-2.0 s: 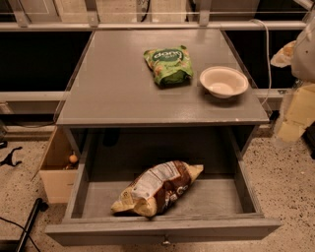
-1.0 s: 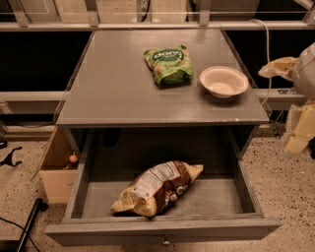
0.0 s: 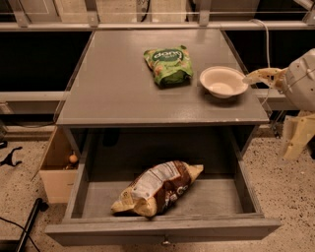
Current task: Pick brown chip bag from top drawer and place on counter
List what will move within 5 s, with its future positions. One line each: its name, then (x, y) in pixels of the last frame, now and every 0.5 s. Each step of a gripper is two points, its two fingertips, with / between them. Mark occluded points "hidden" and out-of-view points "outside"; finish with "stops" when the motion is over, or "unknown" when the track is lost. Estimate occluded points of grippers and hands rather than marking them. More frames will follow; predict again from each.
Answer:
robot gripper: (243, 80)/(283, 162) (225, 91)/(268, 172) (203, 111)/(245, 184) (185, 127)/(224, 191) (178, 129)/(217, 194) (174, 130)/(214, 195) (173, 134)/(210, 194) (168, 139)/(199, 193) (164, 143)/(190, 194) (159, 152)/(187, 201) (156, 157)/(184, 204)

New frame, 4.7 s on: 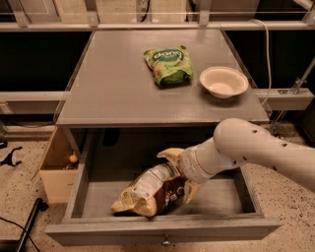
brown chip bag: (157, 188) (157, 188) (153, 188) (150, 188) (150, 188) (154, 187) (158, 181) (158, 177) (155, 176) (150, 161) (144, 139)
robot gripper: (157, 156)/(186, 203) (155, 158)/(183, 205) (152, 166)/(172, 199) (155, 171)/(167, 192) (158, 171)/(167, 188) (161, 168)/(171, 185) (167, 160)/(178, 179) (170, 153)/(181, 174) (168, 150)/(179, 172) (166, 132)/(178, 157) (158, 109)/(171, 134)

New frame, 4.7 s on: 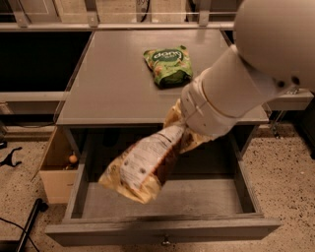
brown chip bag: (149, 156) (141, 131) (133, 106) (128, 90) (129, 91) (125, 86) (122, 82) (118, 85) (116, 86) (115, 87) (114, 89)
robot gripper: (166, 125)/(178, 152) (154, 102)/(167, 125) (143, 78)/(156, 98) (136, 61)/(150, 80) (138, 61)/(152, 81) (134, 58)/(147, 78) (129, 56)/(142, 74) (125, 63)/(136, 82) (124, 65)/(134, 84) (121, 63)/(135, 87) (116, 54)/(138, 96)

